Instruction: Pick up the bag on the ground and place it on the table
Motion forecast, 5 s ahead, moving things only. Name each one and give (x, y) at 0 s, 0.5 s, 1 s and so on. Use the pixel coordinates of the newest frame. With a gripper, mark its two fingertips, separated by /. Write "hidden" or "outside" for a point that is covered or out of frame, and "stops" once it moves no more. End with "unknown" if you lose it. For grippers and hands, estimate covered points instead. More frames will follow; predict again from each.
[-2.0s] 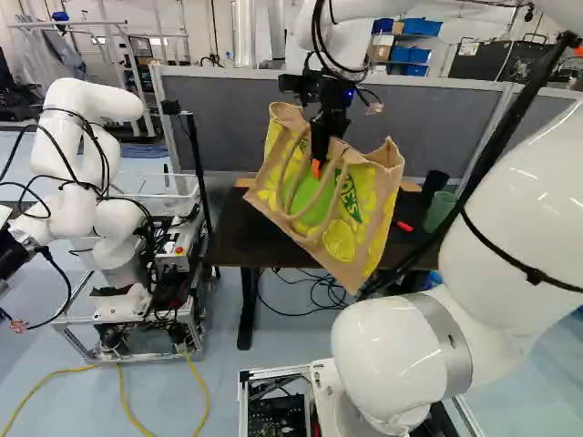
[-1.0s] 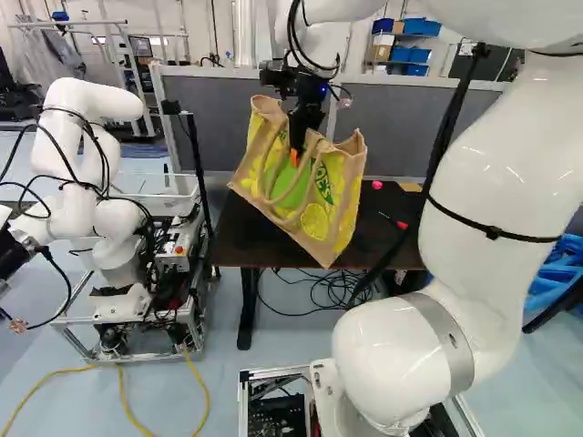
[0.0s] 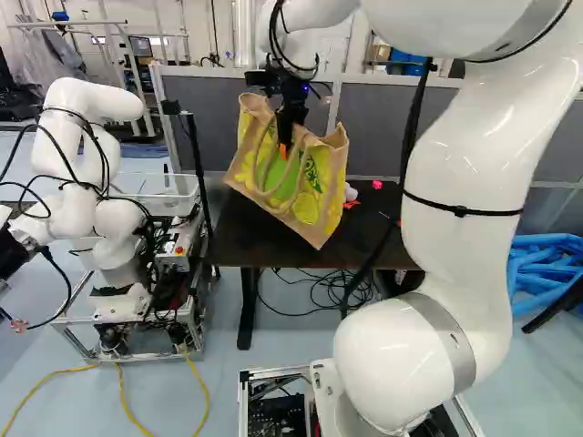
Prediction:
yellow and green burlap tote bag: (289, 168) (288, 179) (287, 188) (286, 194) (285, 198) stops
robot's right gripper: (285, 159)/(286, 158) (283, 166)/(284, 166) (284, 176)/(285, 176) (282, 183)/(283, 182) (282, 184)/(282, 184) (275, 186)/(289, 181) (268, 184)/(295, 175) (267, 179)/(294, 170) (266, 170)/(294, 161) (267, 161)/(295, 152) (268, 151)/(298, 143)

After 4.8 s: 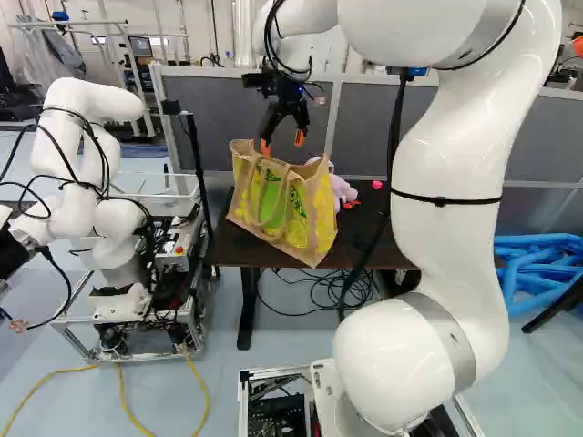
yellow and green burlap tote bag: (284, 202) (284, 202) (284, 202) (284, 202) (284, 200) (282, 195) (281, 190) (279, 184) (278, 178) (277, 172) (277, 167)
robot's right gripper: (267, 155)/(297, 147) (269, 146)/(299, 138) (270, 141)/(301, 133) stops

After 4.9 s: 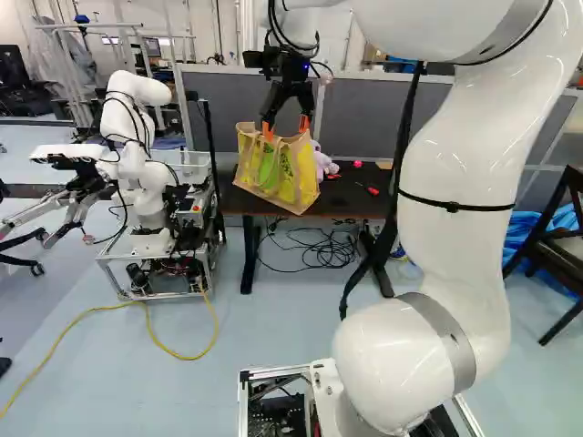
robot's right gripper: (270, 141)/(301, 133) (270, 141)/(301, 133) (270, 141)/(301, 133) (270, 143)/(301, 135) (271, 147)/(302, 139) (273, 154)/(305, 144) (276, 162)/(308, 152) (281, 170)/(314, 161) (286, 178)/(321, 170) (291, 184)/(327, 179) (296, 189)/(333, 185)

